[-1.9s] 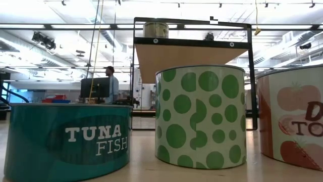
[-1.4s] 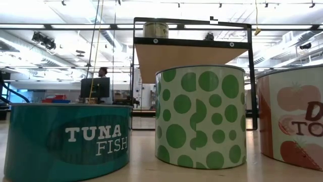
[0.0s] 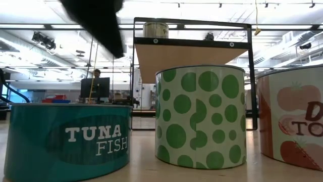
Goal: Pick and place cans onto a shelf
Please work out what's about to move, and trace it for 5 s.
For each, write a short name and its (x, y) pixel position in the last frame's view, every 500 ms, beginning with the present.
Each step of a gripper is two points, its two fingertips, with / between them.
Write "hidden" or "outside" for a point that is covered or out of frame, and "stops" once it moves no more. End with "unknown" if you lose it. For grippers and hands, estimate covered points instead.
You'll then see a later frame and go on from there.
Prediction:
light blue fruit can: hidden hidden hidden hidden hidden hidden hidden (303, 45) (257, 47) (226, 44) hidden
robot's left gripper: (123, 55)/outside (190, 41)/outside (180, 27)/outside (176, 14)/outside (170, 14)/outside (165, 10)/outside outside outside outside outside outside
robot's right gripper: outside outside outside outside/(318, 52) outside outside outside (314, 43)/(293, 55) (246, 47)/(248, 52) (206, 45)/(215, 48) (180, 53)/(190, 55)

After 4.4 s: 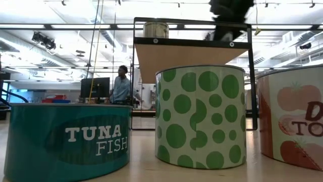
robot's right gripper: (214, 46)/(222, 48) (183, 49)/(192, 52) (176, 62)/(186, 64) (175, 62)/(187, 65) (175, 57)/(187, 60) (186, 51)/(193, 55) (195, 59)/(203, 62) (190, 63)/(197, 67) (180, 56)/(188, 63) (183, 52)/(190, 59) (186, 52)/(185, 54)

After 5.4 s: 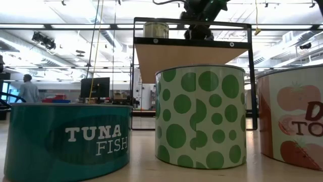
robot's left gripper: outside outside outside outside outside outside outside outside outside (131, 4)/outside (131, 16)/(133, 1)
robot's right gripper: (185, 52)/(181, 53) (182, 53)/(181, 54) (181, 58)/(180, 58) (178, 56)/(178, 56) (175, 54)/(176, 55) (175, 53)/(175, 53) (173, 52)/(175, 53) (170, 49)/(174, 51) (172, 44)/(175, 46) (180, 28)/(182, 30) outside/(193, 1)

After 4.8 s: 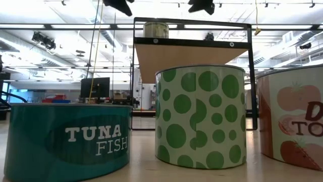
diced tomatoes can: (305, 117) (305, 117) (305, 117) (305, 117) (305, 117) (305, 117) (305, 117) (305, 117) (305, 117) (309, 104) (316, 80)
robot's left gripper: (132, 15)/(134, 2) (129, 15)/outside outside outside outside outside outside outside outside outside outside
robot's right gripper: (189, 5)/(189, 12) outside outside outside outside outside/(310, 13) outside/(308, 34) (314, 15)/(249, 60) (314, 70)/(249, 89) outside/(270, 115) outside/(289, 76)

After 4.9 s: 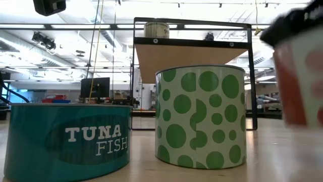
diced tomatoes can: (316, 80) hidden (199, 18) (192, 37) hidden hidden hidden hidden hidden hidden hidden
robot's left gripper: outside outside outside (106, 1)/outside (111, 8)/outside stops
robot's right gripper: outside/(288, 93) outside (190, 12)/(193, 22) (186, 51)/(189, 54) (179, 61)/(183, 65) (175, 61)/(181, 65) (174, 58)/(181, 64) (185, 31)/(190, 41) outside/(192, 12) outside outside

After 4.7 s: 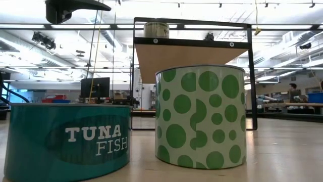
green polka-dot can: (201, 117) (201, 117) (201, 117) (201, 117) (201, 117) (201, 117) (201, 117) (200, 116) (206, 108) (219, 93) hidden
robot's left gripper: (111, 8)/outside (110, 8)/outside (109, 9)/outside (90, 22)/outside (70, 28)/outside (73, 29)/outside (72, 31)/outside stops
robot's right gripper: outside outside outside outside/(193, 29) (219, 12)/(190, 59) (180, 21)/(167, 56) (174, 39)/(162, 66) (207, 86)/(177, 93) (213, 97)/(183, 98) (235, 41)/(199, 65) outside

